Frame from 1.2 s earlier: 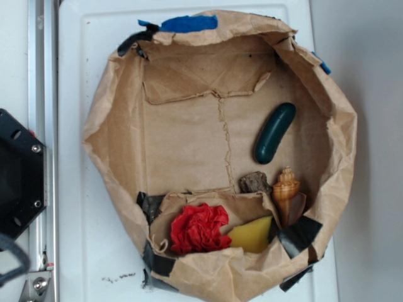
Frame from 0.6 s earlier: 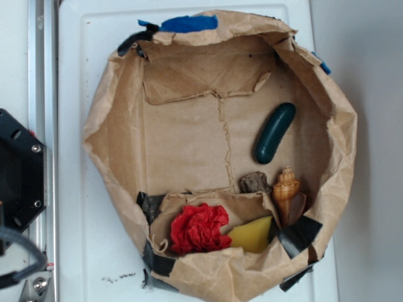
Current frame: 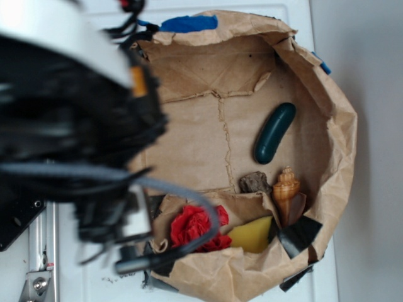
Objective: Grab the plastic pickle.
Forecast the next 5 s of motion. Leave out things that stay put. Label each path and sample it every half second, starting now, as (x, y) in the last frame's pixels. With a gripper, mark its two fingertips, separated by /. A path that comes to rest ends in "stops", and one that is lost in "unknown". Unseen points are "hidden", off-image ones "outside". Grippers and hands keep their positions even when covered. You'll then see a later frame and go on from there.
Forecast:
black robot gripper: (144, 208)/(126, 88) (185, 204)/(163, 94) (187, 204)/(165, 94) (188, 203)/(166, 94) (189, 203)/(167, 94) (226, 203)/(200, 98) (288, 204)/(255, 104) (274, 176)/(243, 96) (273, 157)/(246, 86) (273, 148)/(245, 83) (274, 146)/(241, 85)

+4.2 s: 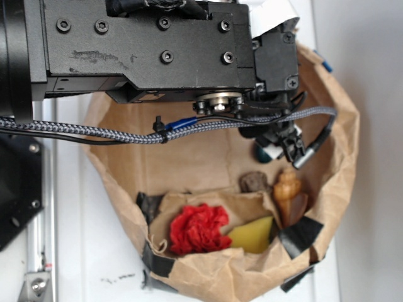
black robot gripper: (272, 149)/(247, 82) (273, 147)/(243, 84) (274, 145)/(239, 85) (278, 145)/(234, 91) (265, 156)/(221, 103) (256, 158)/(214, 106) (262, 154)/(222, 104) (271, 149)/(232, 101) (276, 151)/(238, 106) (281, 154)/(242, 112) (286, 157)/(246, 119)

